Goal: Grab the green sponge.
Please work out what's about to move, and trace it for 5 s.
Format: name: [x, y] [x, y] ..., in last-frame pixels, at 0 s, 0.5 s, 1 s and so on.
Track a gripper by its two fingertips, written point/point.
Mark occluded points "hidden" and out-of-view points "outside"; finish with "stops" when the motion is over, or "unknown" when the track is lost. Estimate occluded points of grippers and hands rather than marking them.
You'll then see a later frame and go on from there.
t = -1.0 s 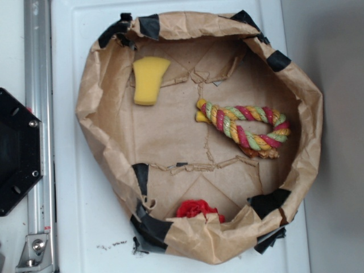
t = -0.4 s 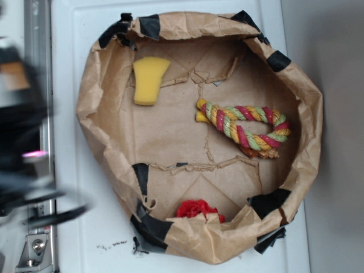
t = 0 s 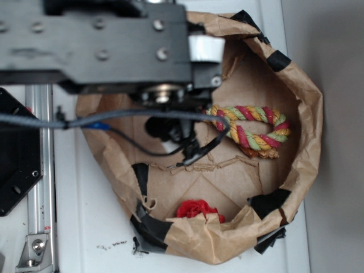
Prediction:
yellow sponge: hidden hidden hidden [160, 76] [160, 76] [156, 75] [155, 78] [156, 82] [156, 86] [156, 90] [157, 90]
crumpled red cloth: [199, 213] [199, 213] [199, 213] [199, 213] [199, 213] [198, 215] [200, 215] [204, 216] stops
black robot gripper: [183, 147]/[165, 77] [182, 141]/[168, 75] [183, 135]/[171, 69] [171, 132]/[166, 67] [163, 129]/[165, 65] [158, 119]/[150, 61] [172, 105]/[151, 56] [184, 100]/[158, 55] [181, 105]/[158, 59] [172, 110]/[153, 62] [167, 109]/[152, 64]

